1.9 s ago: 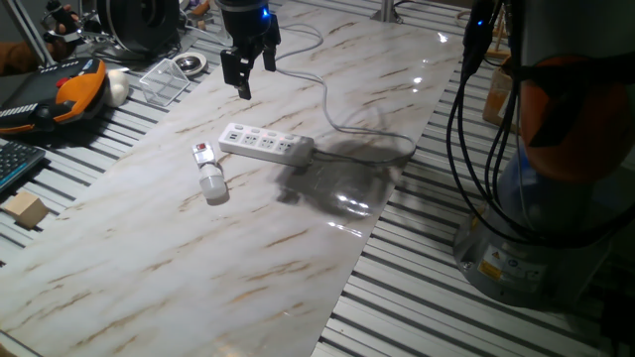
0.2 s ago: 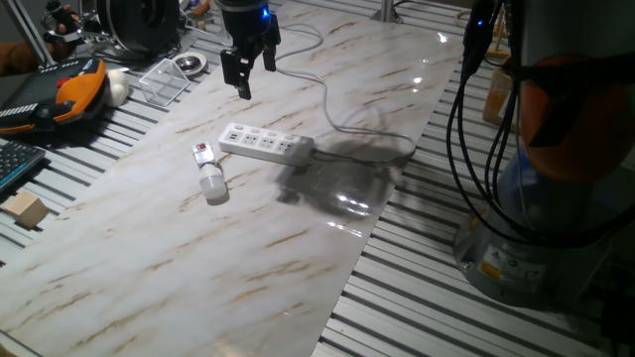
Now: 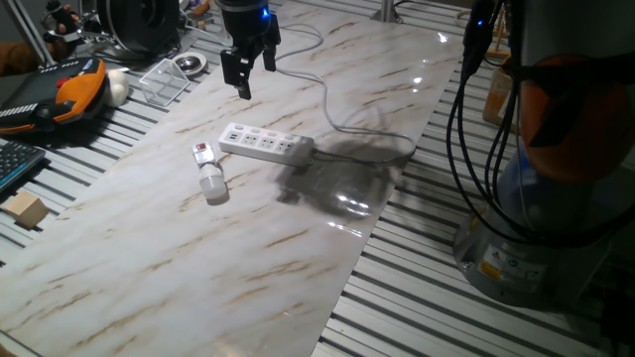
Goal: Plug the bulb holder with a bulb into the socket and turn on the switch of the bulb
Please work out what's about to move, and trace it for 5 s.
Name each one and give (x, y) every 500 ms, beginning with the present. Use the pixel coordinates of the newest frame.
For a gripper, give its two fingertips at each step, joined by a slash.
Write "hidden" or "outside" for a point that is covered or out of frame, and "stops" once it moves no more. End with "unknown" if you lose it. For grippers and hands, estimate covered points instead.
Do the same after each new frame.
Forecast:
gripper: (246, 95)/(270, 70) (251, 95)/(267, 74) (257, 92)/(264, 82) (261, 87)/(262, 87) stops

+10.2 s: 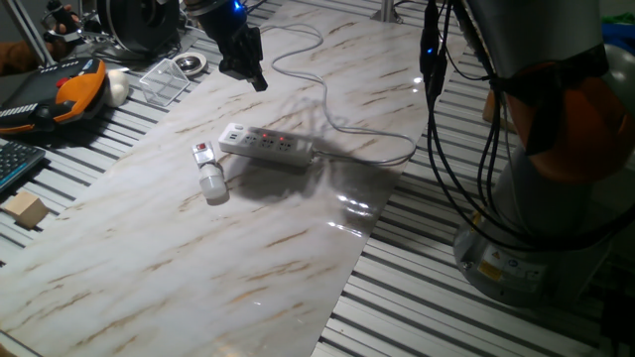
gripper: (261, 87)/(261, 87) (261, 87)/(261, 87) (261, 87)/(261, 87) (261, 87)/(261, 87) (261, 87)/(261, 87) (260, 88)/(260, 88) (251, 96)/(251, 96) (242, 109)/(242, 109) (240, 114)/(240, 114) stops

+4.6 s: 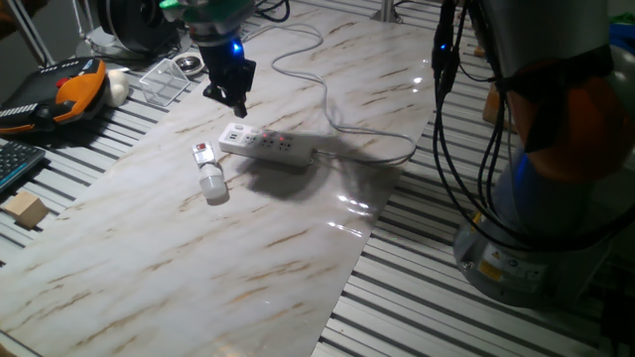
white bulb holder with bulb: (209, 171) (209, 171) (209, 171) (209, 171) (209, 171) (209, 171) (209, 171) (209, 171) (212, 168) (216, 162) (222, 155)
gripper: (240, 114)/(240, 114) (234, 115)/(235, 115) (207, 130)/(220, 123) (184, 144)/(213, 133) (180, 152)/(212, 140) (183, 155)/(214, 144) (184, 157)/(214, 145) (185, 158)/(215, 148) (194, 157)/(212, 150) (200, 150)/(219, 144) (211, 141)/(231, 138)

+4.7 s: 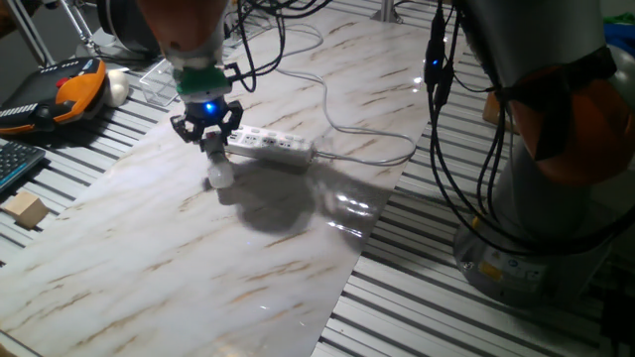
white bulb holder with bulb: (217, 160) (225, 152) (234, 145) (240, 139) (239, 137) (239, 138) (238, 139) (237, 139) stops
gripper: (203, 147)/(222, 142) (214, 137)/(234, 134) (225, 126)/(244, 126) (234, 125)/(253, 124) (234, 124)/(253, 124) (234, 122)/(253, 124) (234, 124)/(252, 125) (233, 124)/(252, 125) (234, 127)/(252, 129) stops

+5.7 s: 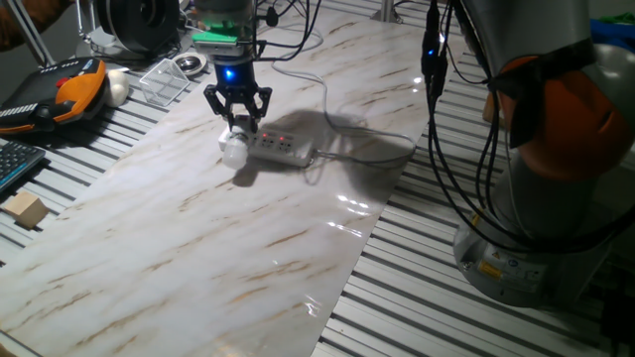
gripper: (234, 129)/(252, 131) (236, 127)/(254, 128) (236, 129)/(255, 131) (237, 128)/(254, 131) (236, 131)/(253, 134) (234, 133)/(252, 136) (232, 132)/(252, 135) (224, 120)/(246, 121) (231, 114)/(254, 112) (235, 112)/(266, 106) (243, 113)/(272, 107)

